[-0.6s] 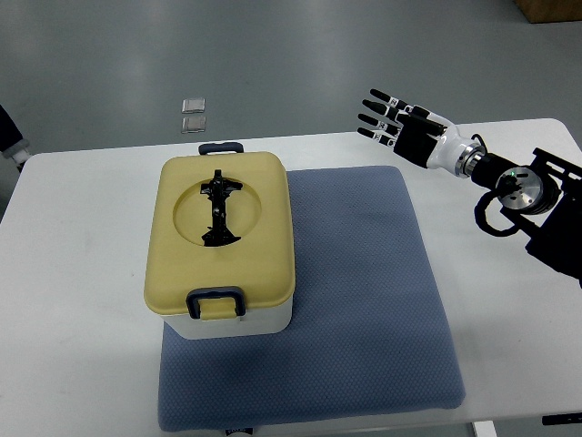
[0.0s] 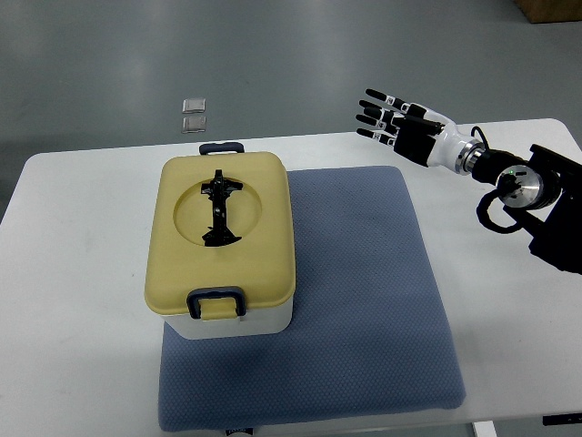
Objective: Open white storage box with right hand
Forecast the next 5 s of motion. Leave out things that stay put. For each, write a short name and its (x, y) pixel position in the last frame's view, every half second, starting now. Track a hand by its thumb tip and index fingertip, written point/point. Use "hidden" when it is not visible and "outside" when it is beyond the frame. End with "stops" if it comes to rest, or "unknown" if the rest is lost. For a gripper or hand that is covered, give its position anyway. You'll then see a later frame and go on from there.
white and black robot hand: (366, 111)/(366, 91) (367, 103)/(365, 71) (369, 95)/(363, 52) (323, 123)/(285, 50) (274, 176)/(188, 118) (242, 208)/(149, 186) (239, 206)/(150, 186) (235, 207)/(161, 194) (227, 209)/(175, 208) (225, 208)/(190, 217) (217, 206)/(195, 219)

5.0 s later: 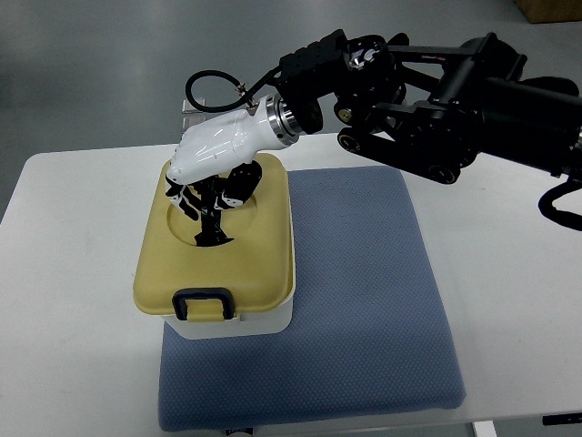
yellow box lid with black handle: (215, 231) (234, 176) (254, 120) (320, 112) (377, 132) (399, 169) (403, 191) (391, 205) (378, 219) stops
white and black robot hand: (217, 206)/(195, 219) (237, 142)/(213, 151) (256, 78)/(230, 84) (330, 70)/(305, 71) (397, 93)/(374, 92) (419, 136)/(397, 134) (415, 165)/(388, 154) (412, 182)/(369, 157) (408, 200)/(349, 160) (387, 176)/(350, 132) (362, 142)/(357, 96)

